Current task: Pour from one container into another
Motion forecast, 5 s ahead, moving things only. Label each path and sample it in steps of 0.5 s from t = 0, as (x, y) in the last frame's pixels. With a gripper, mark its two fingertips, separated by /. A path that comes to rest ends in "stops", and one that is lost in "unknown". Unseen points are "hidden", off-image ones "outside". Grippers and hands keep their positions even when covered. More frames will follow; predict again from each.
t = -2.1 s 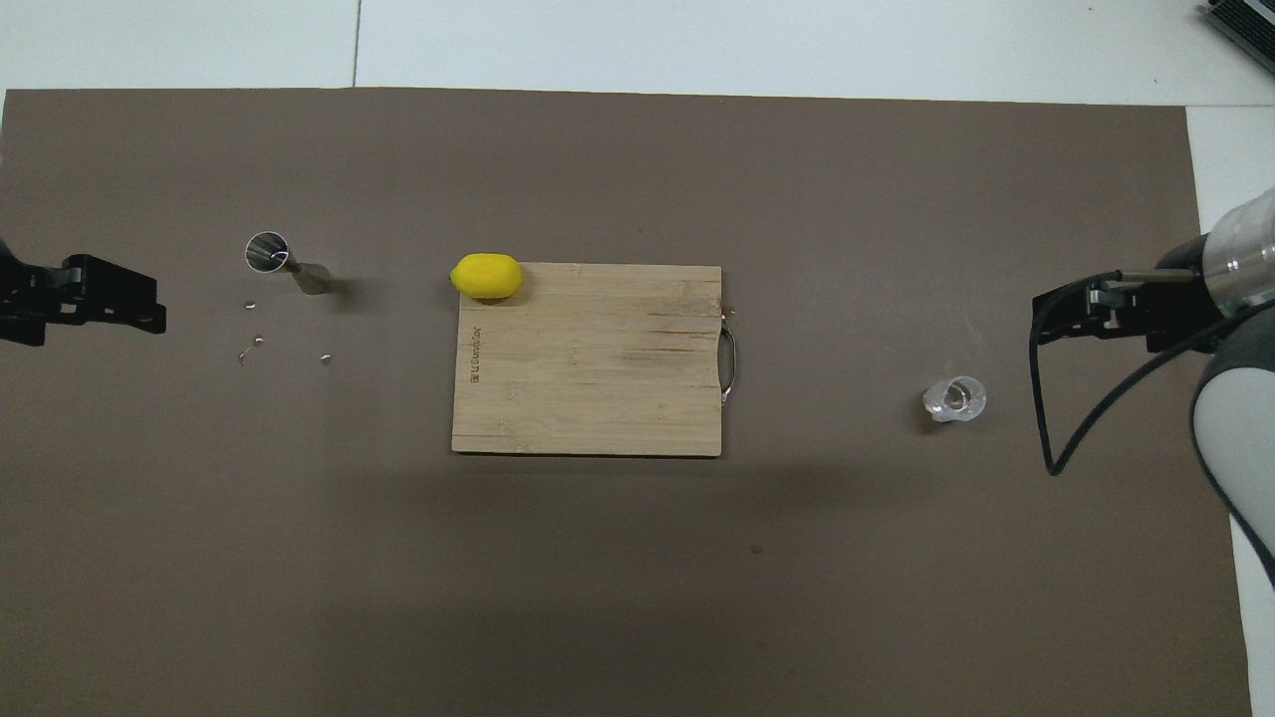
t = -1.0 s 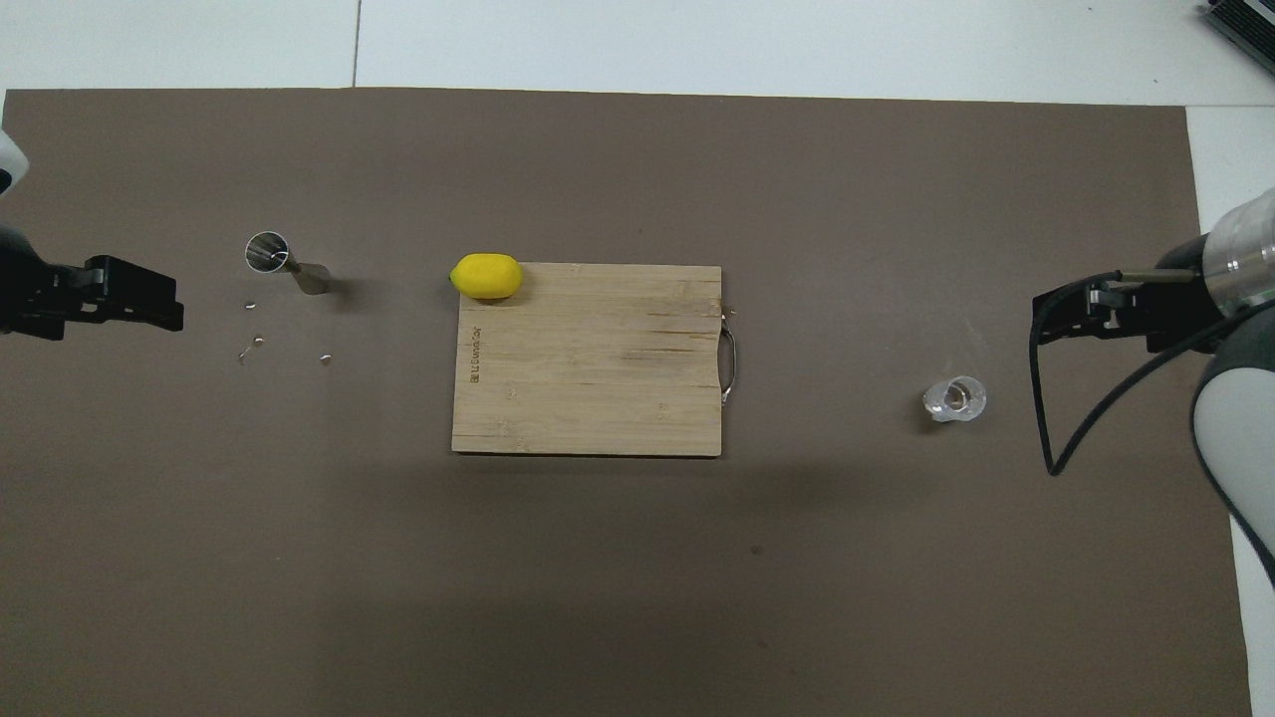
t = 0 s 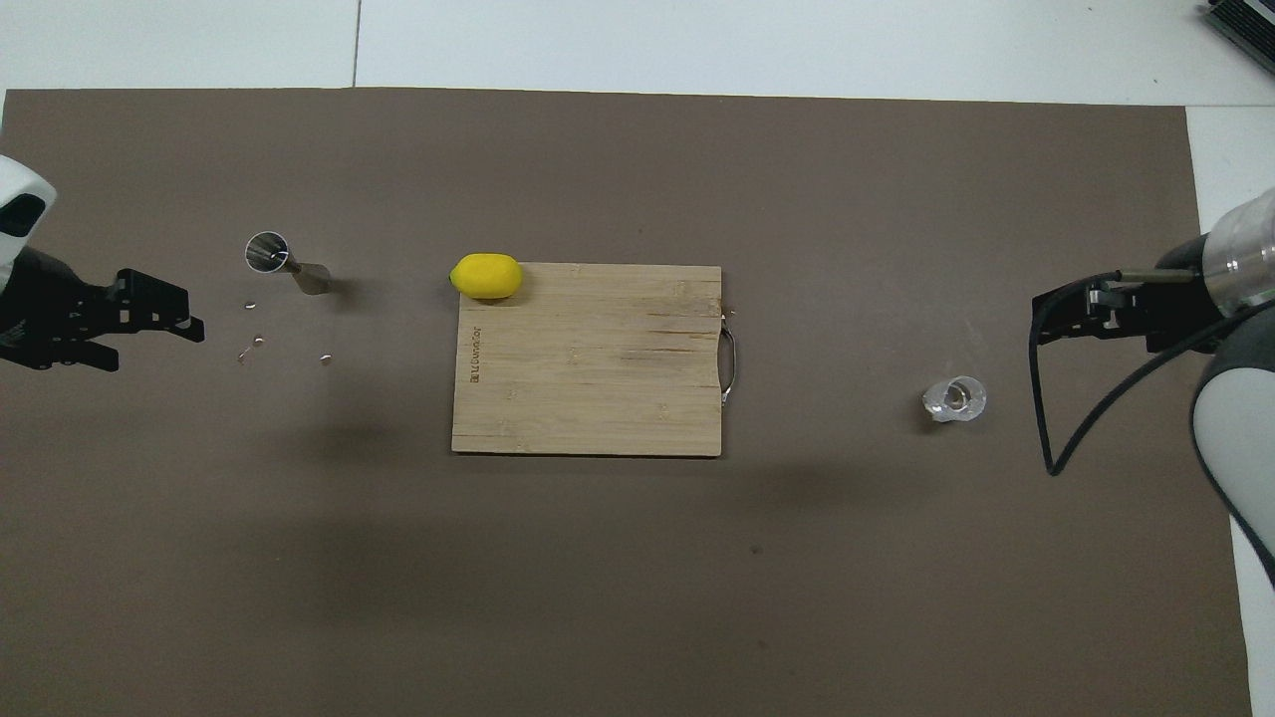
metal jigger: (287, 263) (287, 263) (287, 263) (287, 263) (287, 263) (287, 263) (287, 263) (287, 263) (287, 263) (317, 255) (423, 232)
robot's left gripper: (187, 330)/(107, 360) (176, 304)/(130, 373) (164, 285)/(160, 368) (151, 265)/(180, 334) (197, 233)/(235, 292) (219, 230)/(258, 288) (235, 223)/(276, 280) (243, 229)/(278, 276) (256, 237)/(278, 266) (304, 220)/(323, 254) (417, 204)/(431, 244)

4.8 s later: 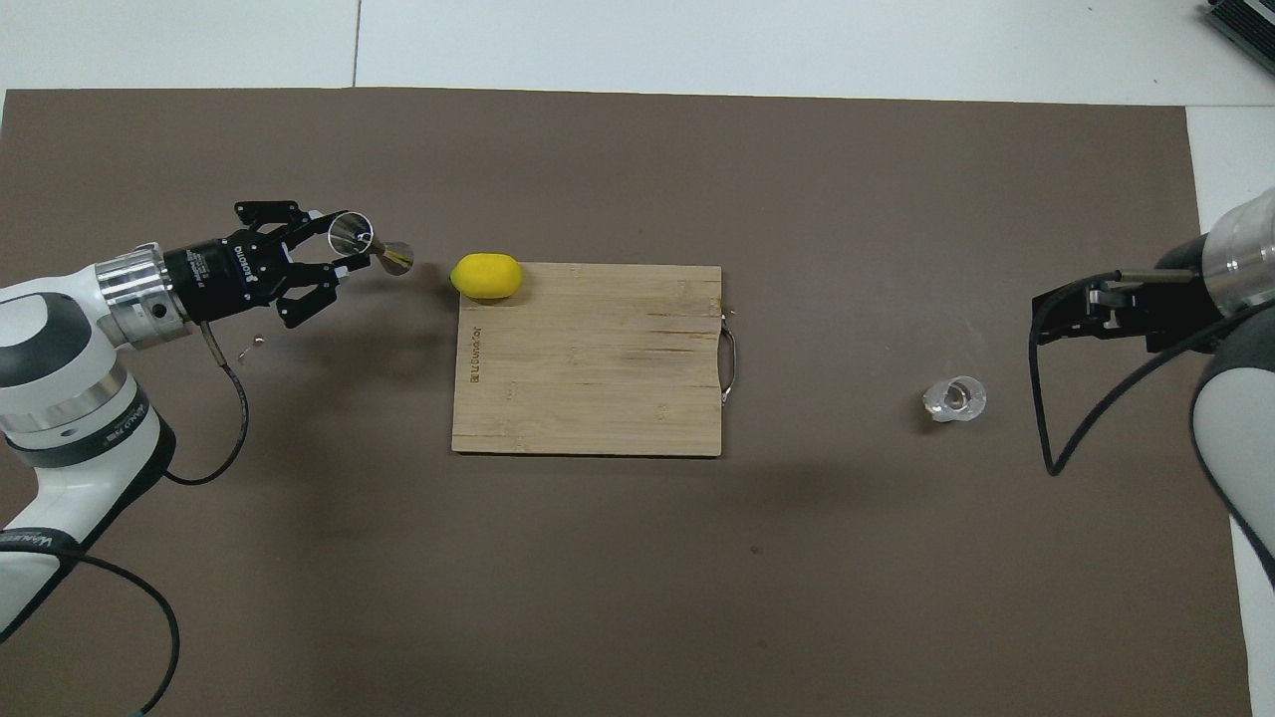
metal jigger: (369, 243) (495, 221) (549, 233) (643, 288) (667, 303) stops
robot's left gripper: (374, 214)/(389, 251) (478, 190)/(496, 228) (563, 219)/(579, 259) (648, 273)/(662, 312) (661, 277)/(675, 314) (660, 272)/(675, 309) (662, 274)/(677, 310) (655, 268)/(676, 319) (657, 262)/(683, 332) (660, 241)/(684, 319) (580, 211)/(595, 298)

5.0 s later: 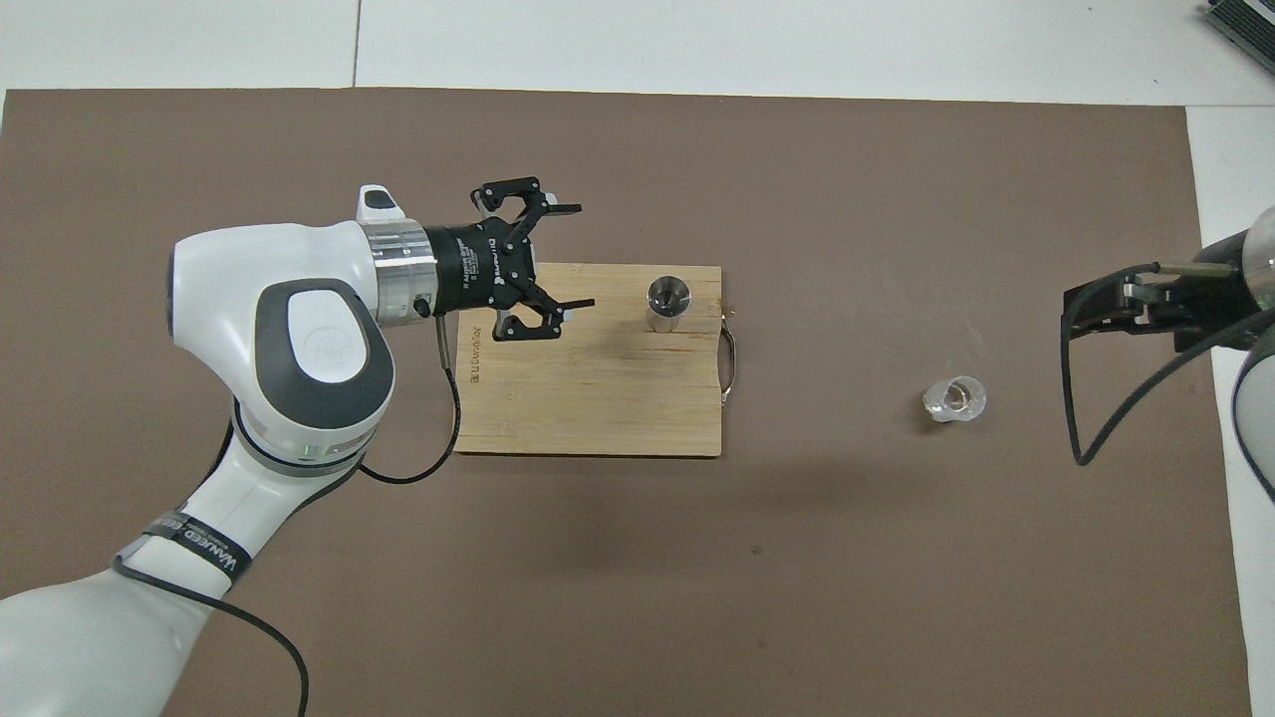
robot's left gripper: (576, 209)/(590, 295) (454, 167)/(448, 254) (350, 165)/(312, 238) (311, 208)/(236, 253) (252, 269)/(156, 266) (152, 339)/(40, 326) (123, 340)/(11, 331) (127, 319)/(19, 313) (126, 322)/(15, 315) (148, 328)/(39, 317) (142, 332)/(32, 321)
robot's right gripper: (1175, 338)/(1067, 327) (1164, 330)/(1065, 295) (1100, 346)/(1041, 277) (1058, 359)/(1012, 288) (1051, 373)/(1019, 300) (1019, 372)/(1003, 299) (1007, 380)/(997, 310) (1003, 392)/(991, 323) (990, 422)/(974, 354) (976, 430)/(963, 361) (971, 438)/(956, 370)

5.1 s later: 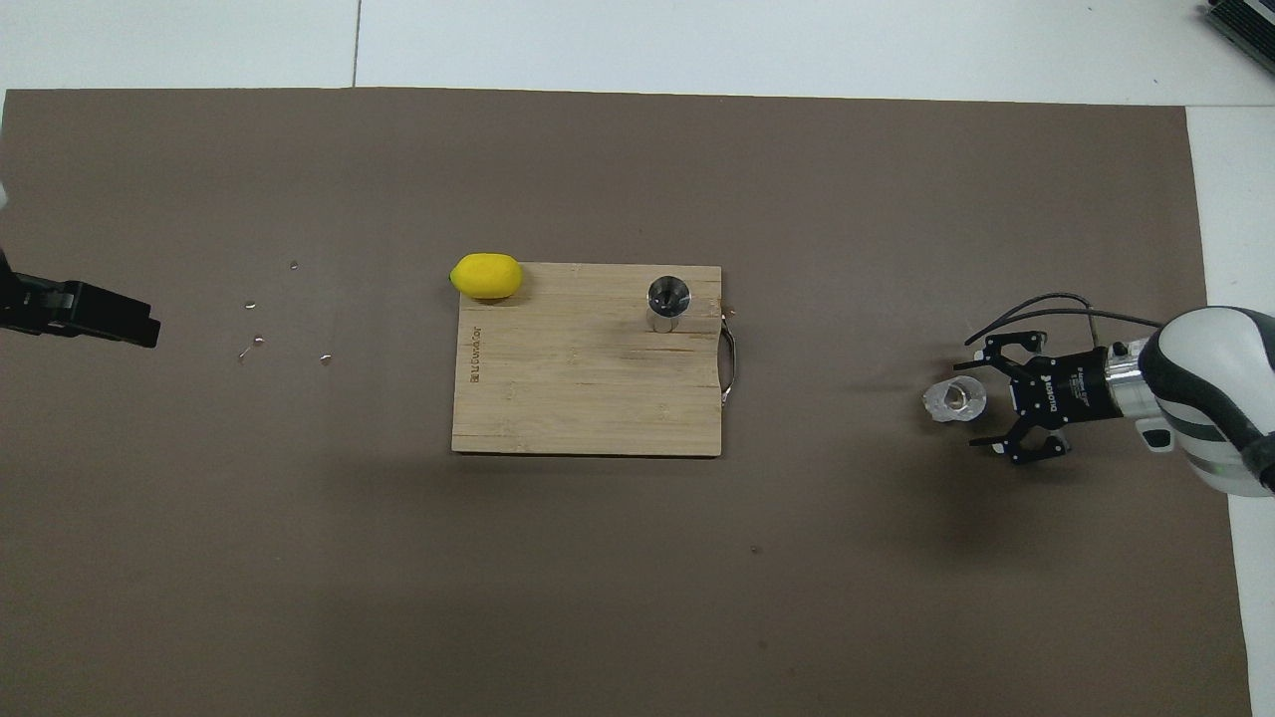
small clear glass: (954, 400) (954, 400) (958, 393) (946, 345) (878, 306) (788, 273) (743, 277) (713, 283) (711, 289) hidden hidden
robot's right gripper: (971, 439)/(956, 371) (957, 424)/(949, 376) (958, 412)/(952, 374) (957, 370)/(955, 329) (876, 315)/(878, 273) (792, 299)/(796, 256) (734, 292)/(736, 249) (720, 311)/(716, 269) (736, 296)/(728, 254) (725, 291)/(716, 249) (721, 285)/(711, 242)

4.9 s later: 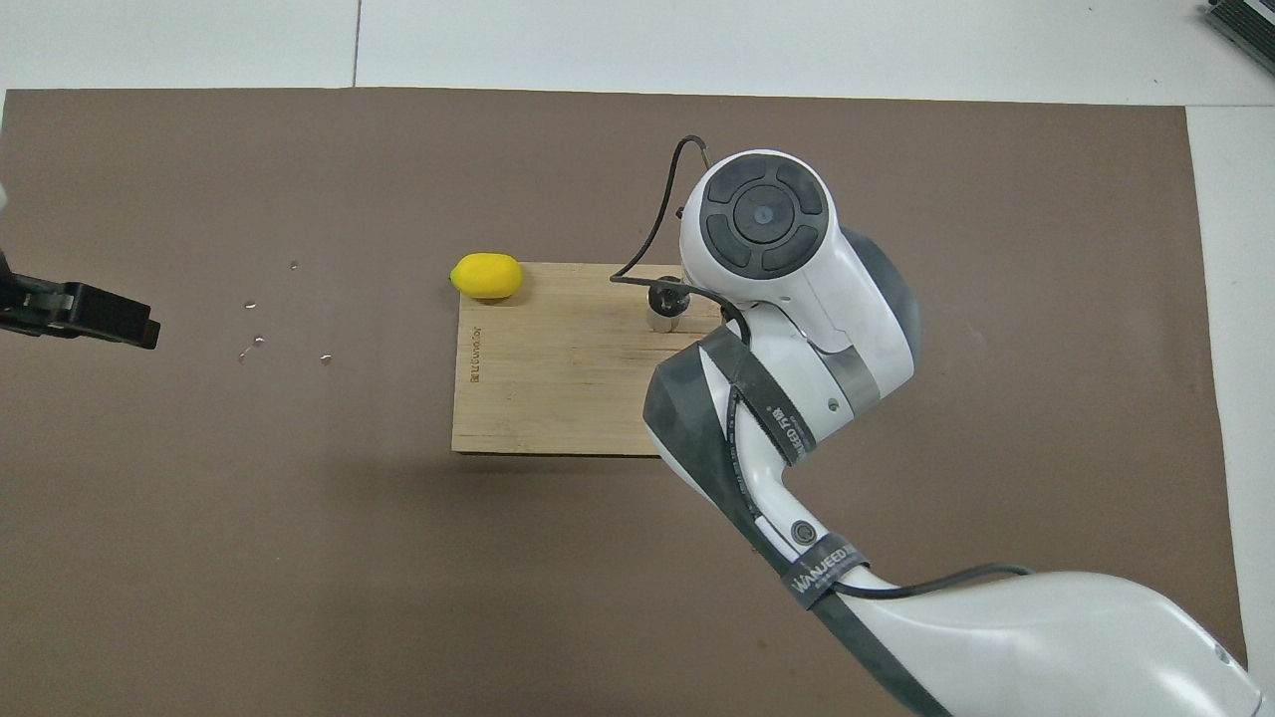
small clear glass: hidden hidden hidden (705, 281) (746, 272) (831, 293) (889, 326) (940, 367) (958, 388) stops
robot's right gripper: (725, 285)/(715, 242) (711, 289)/(700, 247) (717, 294)/(706, 252) (723, 296)/(717, 253) (759, 293)/(757, 251) (827, 314)/(824, 275) (906, 361)/(901, 322) (949, 394)/(943, 357) (958, 408)/(953, 371) (982, 420)/(974, 349) (1056, 429)/(1035, 353)

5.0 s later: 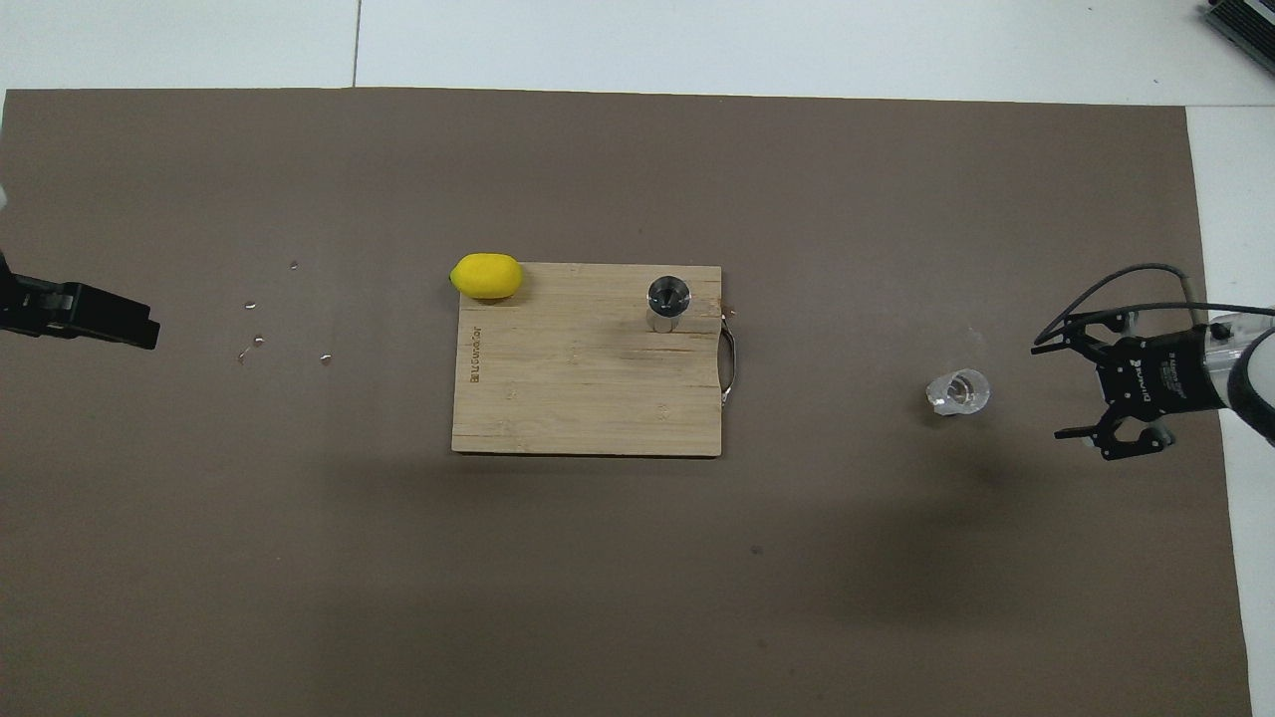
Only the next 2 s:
robot's right gripper: (1057, 429)/(1036, 353) (1033, 420)/(968, 371) (1043, 383)/(952, 364) (1148, 324)/(1040, 308) (1141, 353)/(1030, 344)

